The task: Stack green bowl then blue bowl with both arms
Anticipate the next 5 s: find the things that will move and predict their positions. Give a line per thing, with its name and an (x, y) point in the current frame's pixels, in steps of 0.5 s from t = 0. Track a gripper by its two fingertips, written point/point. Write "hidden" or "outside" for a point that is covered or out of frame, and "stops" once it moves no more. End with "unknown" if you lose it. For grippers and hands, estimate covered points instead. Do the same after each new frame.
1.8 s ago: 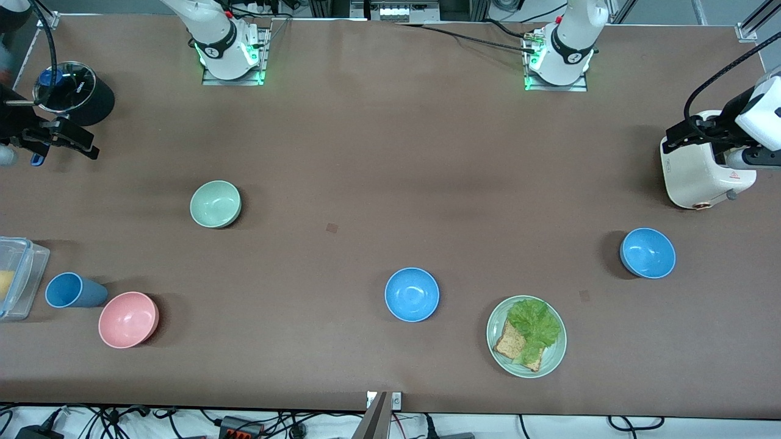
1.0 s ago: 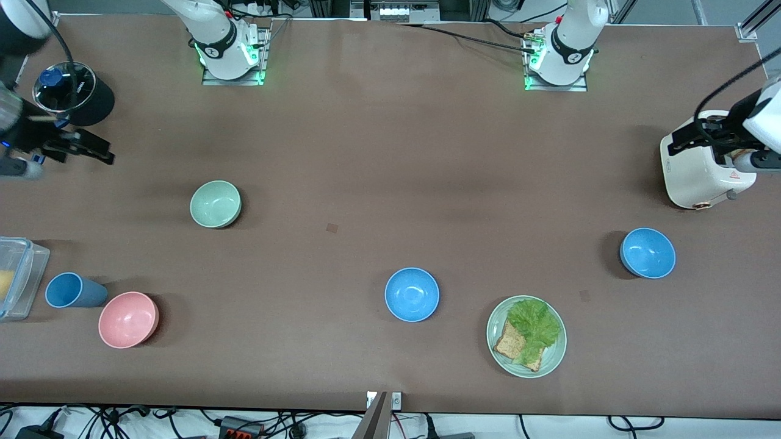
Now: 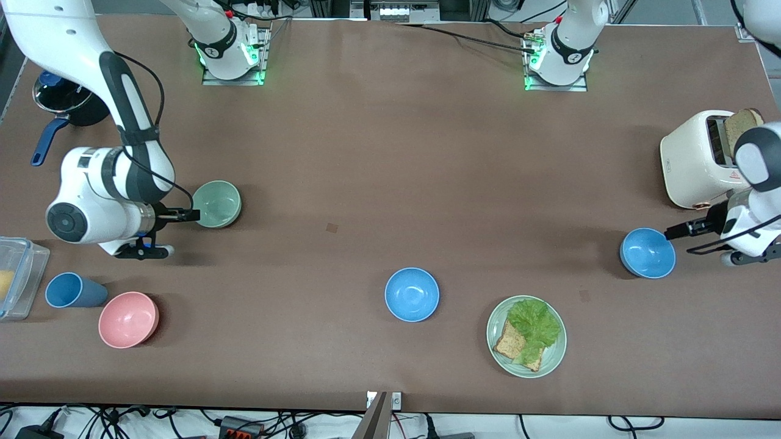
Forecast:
green bowl: (216, 204) (225, 206) (233, 209) (282, 199) (344, 184) (406, 169) stops
blue bowl: (647, 252) (647, 252) (647, 252) (643, 249) (638, 245) (632, 240) (603, 224) (534, 203) (463, 182) (423, 165) (419, 170)
robot's left gripper: (668, 236)/(702, 229) (665, 254)/(698, 250) (660, 251)/(691, 248) (662, 251)/(680, 249) (661, 250)/(665, 250) (655, 243)/(656, 244) (627, 227)/(629, 228) (562, 204)/(564, 204) (487, 180)/(488, 180) (437, 160)/(439, 160) (444, 168)/(446, 167)
robot's right gripper: (163, 213)/(195, 213) (181, 208)/(201, 208) (203, 207)/(204, 207) (282, 208)/(283, 208) (374, 179)/(375, 179) (384, 168)/(385, 168) (366, 177)/(387, 177) (238, 206)/(276, 213) (145, 222)/(182, 230) (45, 206)/(90, 210) (31, 179)/(78, 182)

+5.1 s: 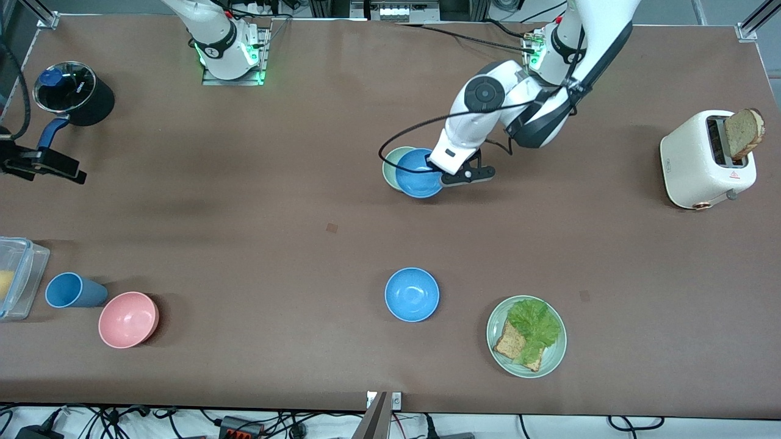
robot's left gripper: (443, 170)/(445, 170) (440, 172)/(442, 172) (435, 168)/(437, 167) (431, 164)/(433, 164) (429, 163)/(435, 162) (436, 165)/(448, 162) (484, 185)/(498, 184) (551, 196)/(568, 200) (620, 209)/(661, 222) (690, 180)/(741, 181) (667, 158)/(715, 163)
robot's right gripper: (36, 175)/(82, 179) (50, 157)/(94, 160) stops

